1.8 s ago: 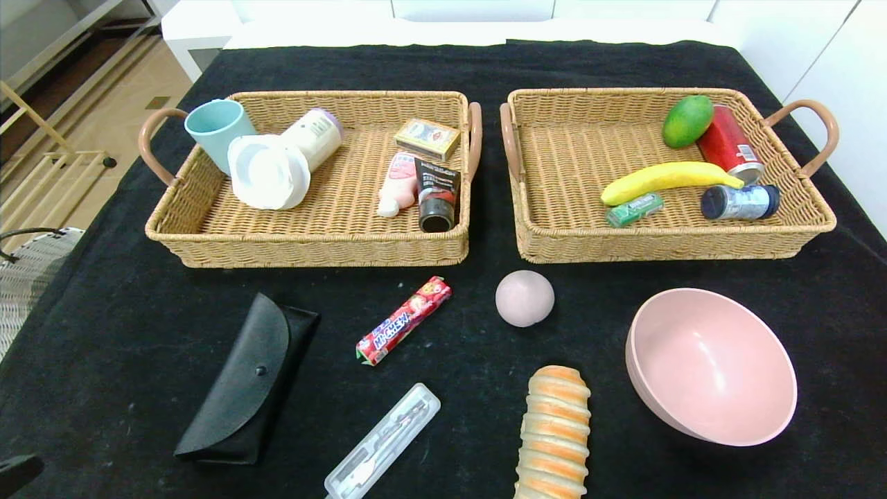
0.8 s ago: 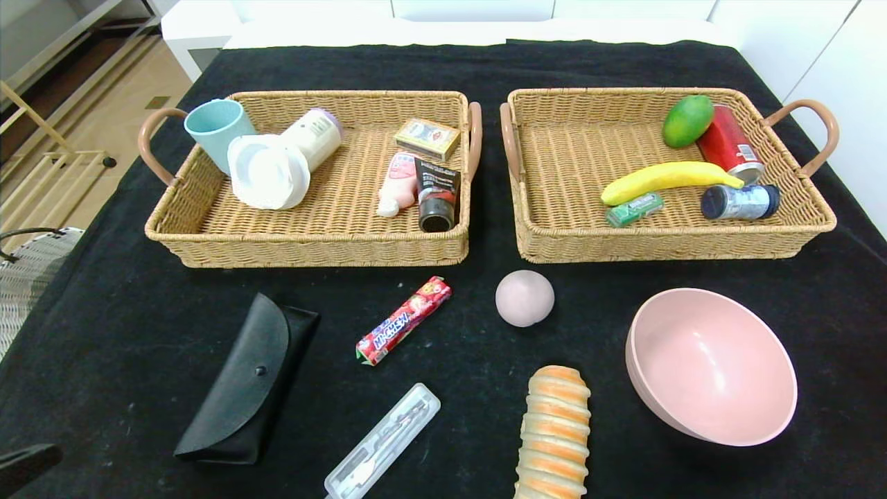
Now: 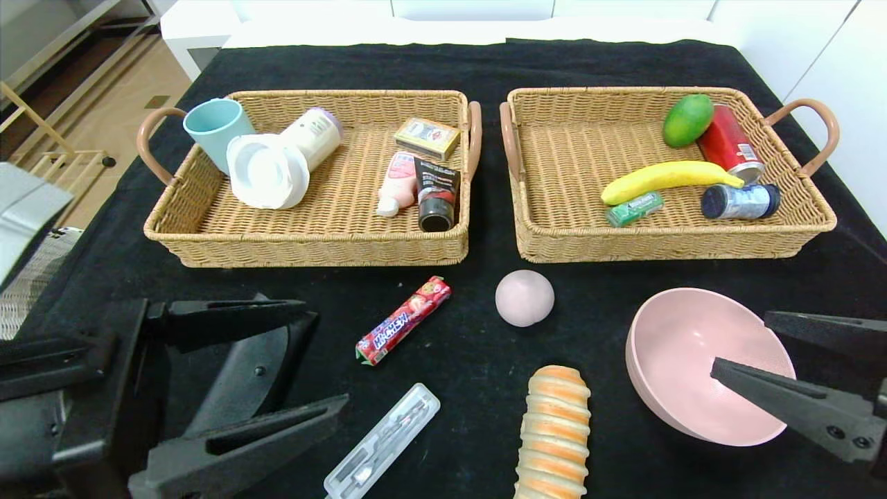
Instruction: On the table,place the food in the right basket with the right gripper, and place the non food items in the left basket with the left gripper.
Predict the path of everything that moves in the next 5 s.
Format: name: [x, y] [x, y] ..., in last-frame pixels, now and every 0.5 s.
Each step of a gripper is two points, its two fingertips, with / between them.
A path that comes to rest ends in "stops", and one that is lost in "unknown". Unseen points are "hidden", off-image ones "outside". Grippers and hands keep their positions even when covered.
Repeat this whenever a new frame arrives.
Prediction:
robot's left gripper: [297, 312]/[332, 409] [302, 311]/[341, 397] [296, 311]/[335, 399] [292, 305]/[331, 393] [273, 291]/[310, 379] [266, 284]/[303, 368] stops
robot's right gripper: [725, 365]/[774, 319] [709, 371]/[759, 324] [686, 348]/[749, 306] [568, 323]/[648, 286] [506, 275]/[593, 263] [495, 282]/[577, 275] [488, 289]/[566, 284] [493, 288]/[568, 284] [509, 294]/[545, 291] [524, 297]/[530, 296] [524, 296]/[531, 295]

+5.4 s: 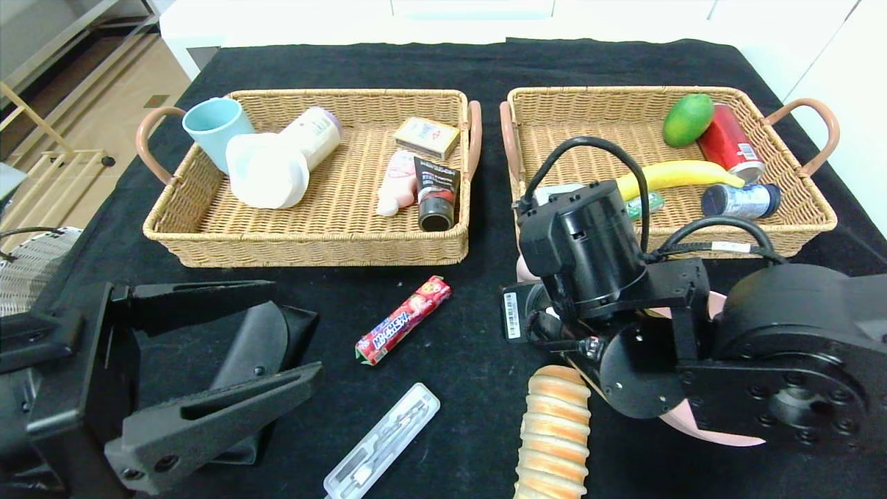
pink peach: [545, 272] [564, 232] [590, 179] [598, 149] [594, 152] [576, 174] [553, 202] [552, 201] [552, 201] [552, 201] hidden
robot's right gripper: [531, 286]/[538, 285] [554, 257]/[562, 256] [580, 203]/[587, 202] [582, 166]/[589, 166] [584, 164]/[591, 164] [565, 165]/[609, 163] [553, 165]/[617, 163] [544, 196]/[622, 192] [539, 261]/[632, 267] [514, 313]/[609, 319] [519, 355]/[616, 362]

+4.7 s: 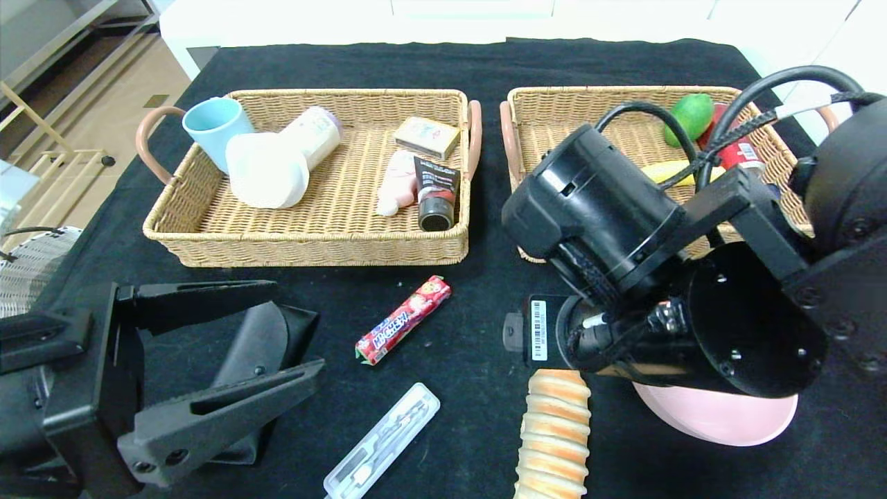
ridged bread roll: [553, 441] [553, 441] [553, 441] [553, 441] [553, 441] [550, 442] [550, 442] [552, 439] [560, 414] [573, 327] [606, 213]
robot's right gripper: [510, 332]/[605, 337] [513, 379]/[614, 386] [504, 402]/[603, 411] [501, 414]/[597, 423] [501, 418]/[595, 427] [525, 424]/[569, 428] [537, 424]/[558, 426] [538, 423]/[557, 425] [547, 389]/[567, 390] [563, 288]/[582, 291] [591, 188]/[608, 193]

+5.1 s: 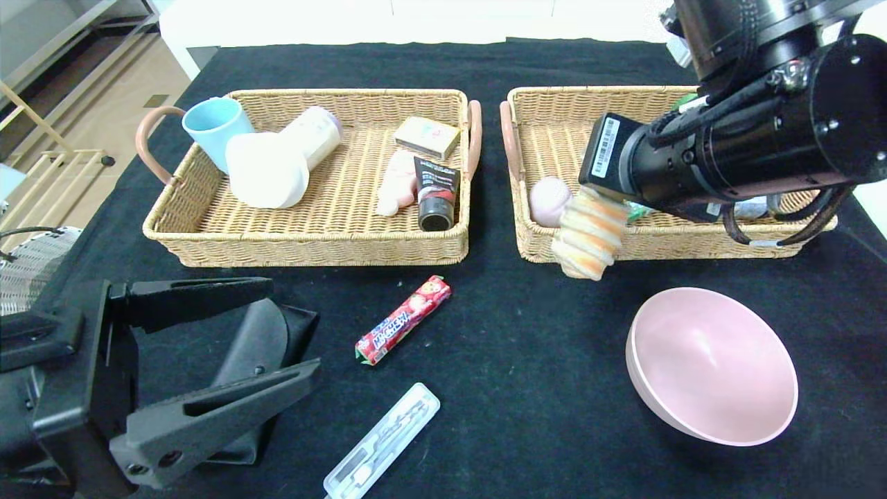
ridged bread roll: [610, 198] [637, 145] [651, 139] [640, 143] [631, 155] [584, 131] [572, 126] stops
robot's right gripper: [595, 180]/[611, 185] [630, 126]/[644, 133] [648, 123]/[661, 129] [636, 126]/[648, 132] [614, 123]/[660, 144] [603, 125]/[663, 151] [600, 160]/[675, 179] [626, 231]/[721, 240] [629, 301]/[731, 307] [613, 347]/[712, 352] [598, 362]/[693, 368]

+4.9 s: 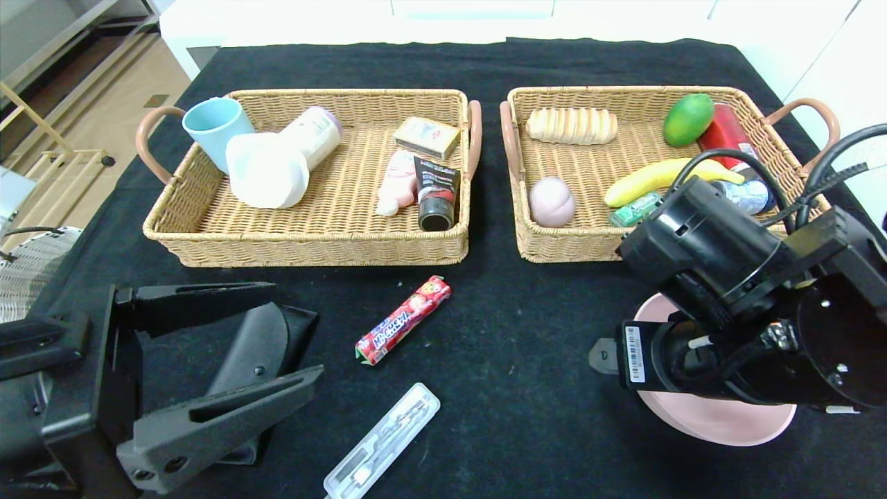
pink bowl: [711, 366] [714, 366] [727, 373] [726, 373] [712, 355] [622, 313] [535, 314] [526, 327] [511, 324] [499, 326] [493, 328]
robot's left gripper: [271, 293]/[311, 378] [271, 293]/[311, 377] [271, 293]/[312, 378] [273, 295]/[314, 379] [272, 293]/[312, 376] [258, 282]/[300, 362] [228, 257]/[272, 328] [215, 246]/[261, 311] stops
robot's right gripper: [599, 360]/[694, 366] [614, 368]/[674, 371] [638, 374]/[646, 374] [639, 378]/[647, 378] [632, 347]/[640, 346] [526, 310]/[534, 309] [451, 311]/[459, 310] [448, 323]/[456, 322] [427, 334]/[467, 330] [406, 338]/[482, 329] [402, 324]/[496, 319]

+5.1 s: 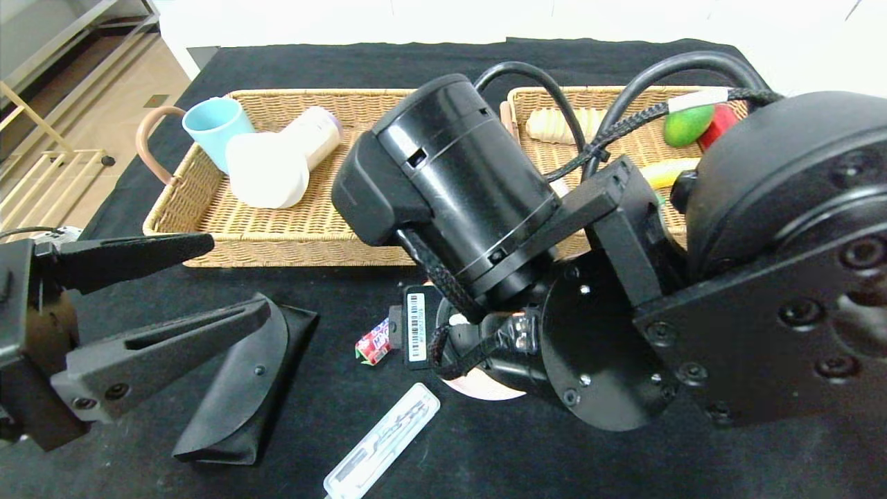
robot's left gripper: [209, 244]/[256, 309] [212, 246]/[259, 311] [217, 250]/[264, 315] [224, 257]/[272, 321] [230, 264]/[277, 327] [236, 271]/[283, 336] [247, 279]/[294, 345] [227, 268]/[281, 323] [148, 330]/[229, 373] [173, 361]/[255, 393] [203, 369]/[280, 397]
robot's right gripper: [403, 321]/[498, 318] [418, 295]/[517, 308] [475, 279]/[572, 299] [556, 284]/[647, 296] [638, 322]/[697, 298] [666, 358]/[703, 293] [691, 346]/[730, 281] [697, 377]/[734, 311] [696, 382]/[733, 316] [705, 380]/[743, 311] [710, 379]/[748, 309]

